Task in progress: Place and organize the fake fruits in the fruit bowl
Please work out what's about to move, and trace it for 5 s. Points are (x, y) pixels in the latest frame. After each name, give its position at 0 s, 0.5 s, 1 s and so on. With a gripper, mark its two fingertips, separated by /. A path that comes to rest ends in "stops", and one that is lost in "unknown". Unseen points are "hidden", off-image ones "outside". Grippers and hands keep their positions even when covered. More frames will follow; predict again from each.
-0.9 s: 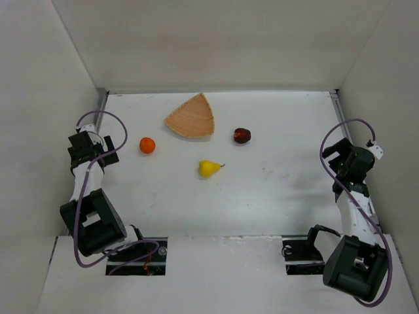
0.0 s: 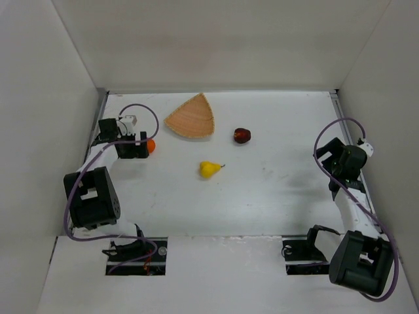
orange fruit: (147, 145) (147, 145) hidden hidden hidden (194, 118) stops
yellow pear: (209, 169) (209, 169) (209, 169) (209, 169) (209, 169) (209, 171) hidden hidden hidden hidden (182, 116)
robot's left gripper: (127, 153)/(148, 154) (136, 145)/(155, 147) (156, 120)/(169, 125) (190, 115)/(202, 121) (186, 110)/(204, 122) (208, 160)/(216, 178) (206, 170)/(209, 178) (194, 127)/(202, 136) (175, 107)/(185, 113) (165, 105)/(184, 115) (145, 101)/(166, 109)
robot's right gripper: (319, 150)/(334, 165) (317, 152)/(333, 167) (311, 154)/(327, 169) (303, 147)/(319, 160) (296, 145)/(313, 157) (297, 153)/(315, 165) (299, 156)/(316, 168) (295, 158)/(313, 170) (288, 144)/(305, 155) (244, 130)/(262, 134) (236, 133)/(255, 137)

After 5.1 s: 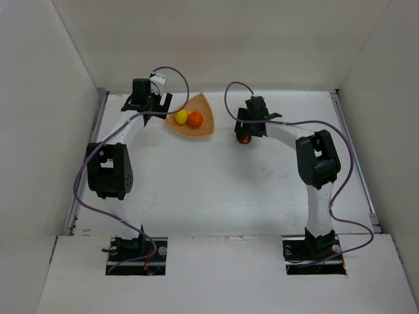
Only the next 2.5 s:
dark red apple: (244, 136) (227, 128) (206, 126) (204, 127) stops
robot's left gripper: (142, 103)/(164, 111) (129, 112)/(151, 116) (127, 115)/(148, 118) (124, 115)/(146, 118) (103, 122)/(126, 117) (96, 130)/(118, 122)
robot's right gripper: (237, 131)/(251, 134) (220, 123)/(233, 124) (199, 119)/(211, 122) (203, 114)/(220, 119) (302, 110)/(320, 122) (321, 137)/(339, 151)

